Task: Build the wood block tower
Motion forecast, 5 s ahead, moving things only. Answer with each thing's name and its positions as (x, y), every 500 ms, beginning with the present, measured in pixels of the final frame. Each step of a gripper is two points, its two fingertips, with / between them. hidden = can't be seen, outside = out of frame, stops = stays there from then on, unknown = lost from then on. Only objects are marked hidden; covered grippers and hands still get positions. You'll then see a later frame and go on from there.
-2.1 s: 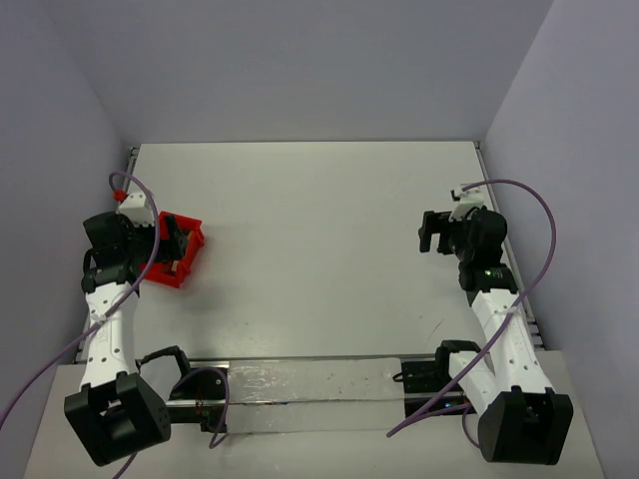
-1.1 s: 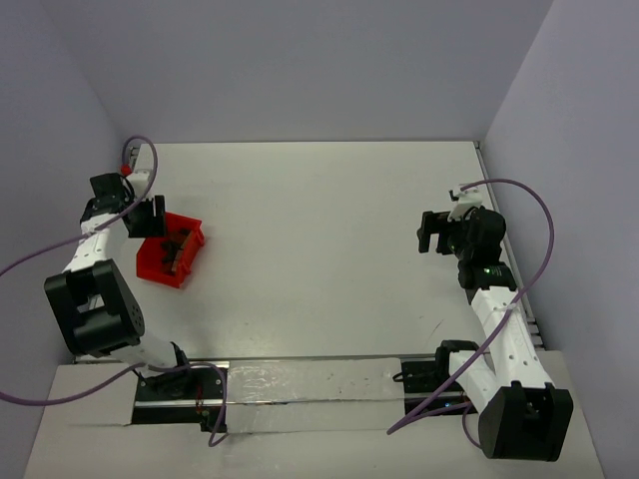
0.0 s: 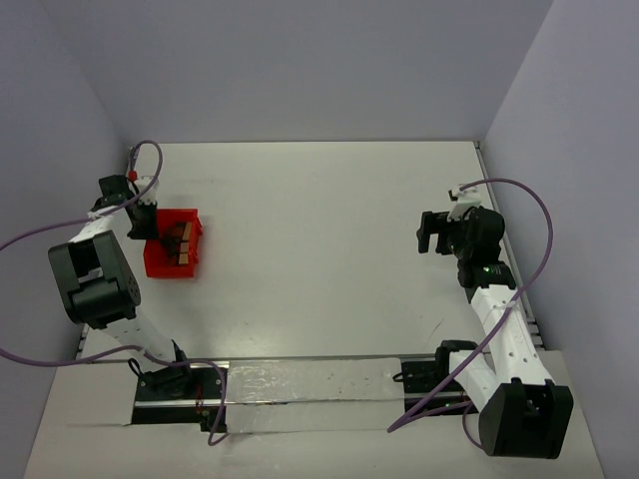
red plastic bin: (173, 243) (190, 229) (222, 232) (231, 231) (242, 227) (254, 223) (259, 220) (248, 220) (250, 220) (239, 212) (230, 204)
brown rectangular wood block: (184, 247) (199, 235) hidden hidden hidden hidden hidden hidden hidden hidden (303, 262)
tan rectangular wood block: (187, 232) (204, 219) hidden hidden hidden hidden hidden hidden hidden hidden hidden
light wood cube: (183, 259) (198, 247) hidden hidden hidden hidden hidden hidden hidden hidden hidden
small dark brown square block: (168, 242) hidden hidden hidden hidden hidden hidden hidden hidden (323, 250) (336, 257)
dark brown arch block: (173, 247) (184, 233) hidden hidden hidden hidden hidden (352, 254) stops
red-brown wedge block: (177, 232) (193, 215) hidden hidden hidden hidden hidden (409, 278) stops
left gripper: (155, 238)/(157, 233) (176, 222)/(178, 217) (215, 214)/(218, 209) (231, 215)/(234, 210) (245, 212)/(248, 207) (261, 208)/(264, 204) (265, 207)/(268, 203) (254, 207)/(257, 203) (257, 207)/(260, 203) (245, 199)/(248, 195) (231, 196)/(234, 191)

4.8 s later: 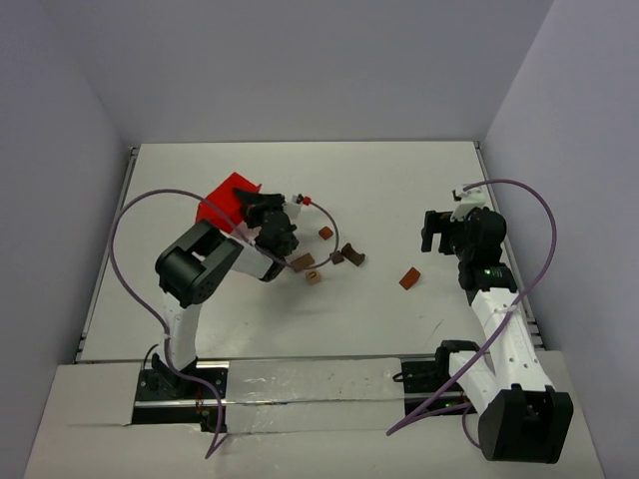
red plastic bin: (229, 204) (232, 204) (169, 218) (145, 233) (141, 241) stops
left gripper: (233, 192)/(236, 188) (228, 202)/(231, 197) (153, 211)/(155, 205) (129, 227)/(130, 221) (125, 237)/(126, 230) (134, 238)/(133, 221) (185, 241)/(189, 223) (239, 243)/(249, 228) (278, 248)/(292, 234) (290, 258)/(302, 245) (302, 267)/(312, 256)
right gripper: (425, 251)/(423, 233) (424, 252)/(422, 233) (422, 256)/(417, 237) (421, 257)/(416, 237) stops

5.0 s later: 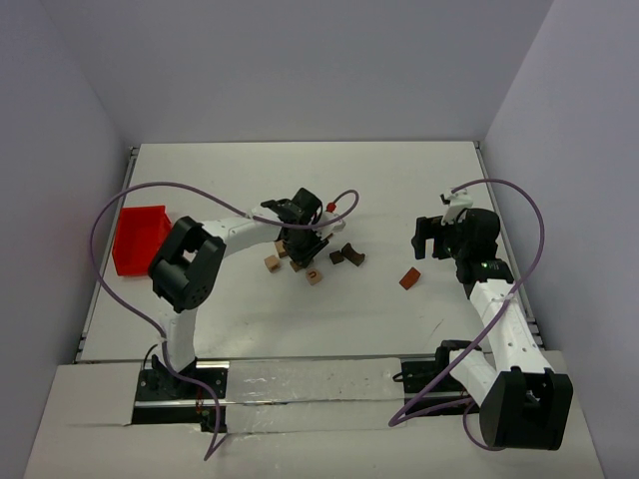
brown rectangular wood block: (303, 262) (303, 259) (303, 207) (319, 215) (333, 261) (332, 250) (289, 219) (288, 246) (287, 273) (295, 259) (303, 246)
tan rectangular wood block: (281, 244) (281, 244) (281, 244) (281, 244) (281, 244) (281, 244) (281, 244) (293, 268) (305, 292) stops
light wood cube: (272, 262) (272, 262) (272, 262) (272, 262) (272, 262) (272, 262) (272, 262) (272, 278) (273, 293) stops
small red-brown square block: (326, 233) (326, 233) (326, 233) (326, 233) (329, 272) (329, 290) stops
small dark brown square block: (336, 257) (336, 257) (336, 257) (336, 257) (346, 277) (351, 289) stops
left gripper: (302, 267)/(312, 256) (304, 264)/(308, 253) (301, 212)/(306, 201) (317, 221)/(322, 210) (330, 267)/(334, 255) (329, 256)/(332, 244) (286, 225)/(290, 213) (285, 252)/(288, 240) (284, 279)/(286, 267) (293, 265)/(295, 253) (302, 251)/(304, 241)

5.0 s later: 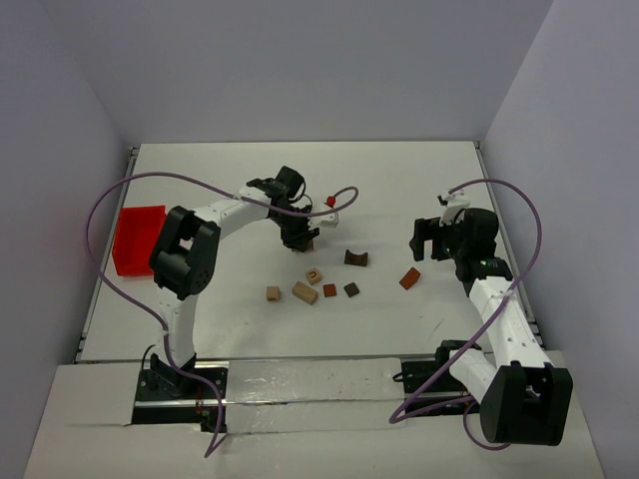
light wood cube: (273, 293) (273, 293) (273, 293) (273, 293) (273, 293) (273, 293) (273, 293) (273, 289) (280, 271) (290, 249) (293, 248)
left gripper: (302, 251)/(304, 241) (303, 256)/(305, 243) (304, 260)/(311, 243) (289, 236)/(298, 218) (270, 280)/(282, 258) (267, 299)/(278, 278) (270, 301)/(276, 284) (271, 296)/(275, 282) (278, 277)/(282, 264) (287, 255)/(292, 242) (290, 254)/(295, 241)

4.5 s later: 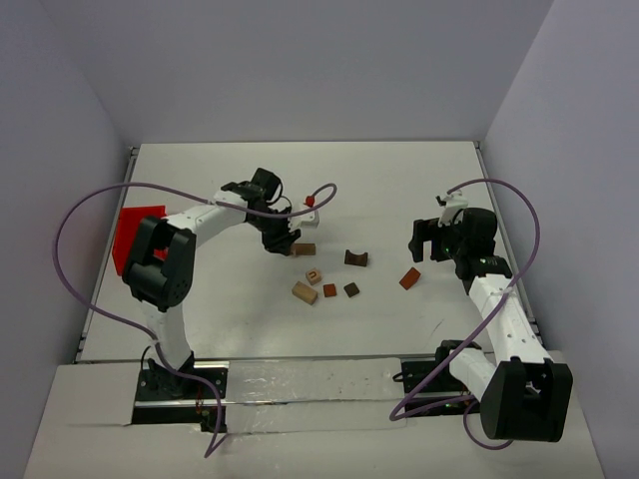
left gripper: (287, 255)/(292, 242) (290, 254)/(295, 241) (293, 253)/(298, 240) (296, 251)/(301, 239) (297, 250)/(302, 239) (296, 256)/(309, 237) (281, 238)/(290, 219) (263, 250)/(260, 226) (259, 260)/(254, 232) (256, 260)/(251, 231) (253, 257)/(248, 228)
right gripper: (417, 261)/(410, 245) (417, 261)/(410, 245) (417, 261)/(410, 245) (417, 261)/(410, 245) (417, 261)/(410, 245) (417, 262)/(410, 245) (413, 266)/(402, 248) (388, 265)/(367, 249) (343, 269)/(334, 255) (324, 274)/(319, 260) (318, 281)/(312, 266)

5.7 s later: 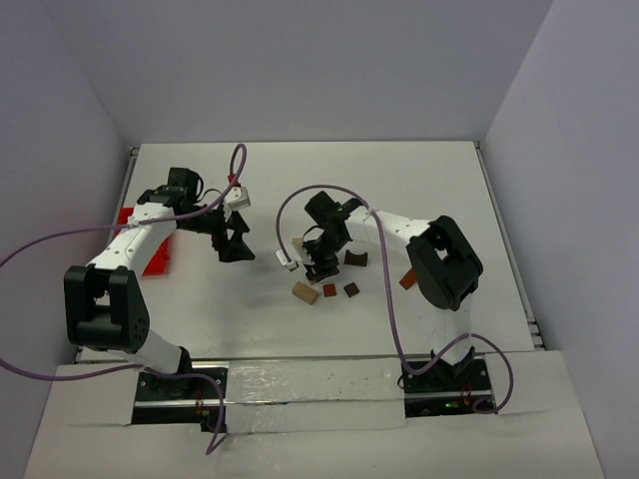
light wood cube with red mark: (313, 276) (313, 278) (316, 266) (317, 249) (312, 242) (310, 238) (310, 242) stops
right gripper: (313, 282)/(310, 269) (316, 282)/(310, 272) (319, 271)/(313, 260) (320, 254)/(315, 242) (315, 247)/(310, 236) (313, 243)/(308, 232) (313, 246)/(308, 235) stops

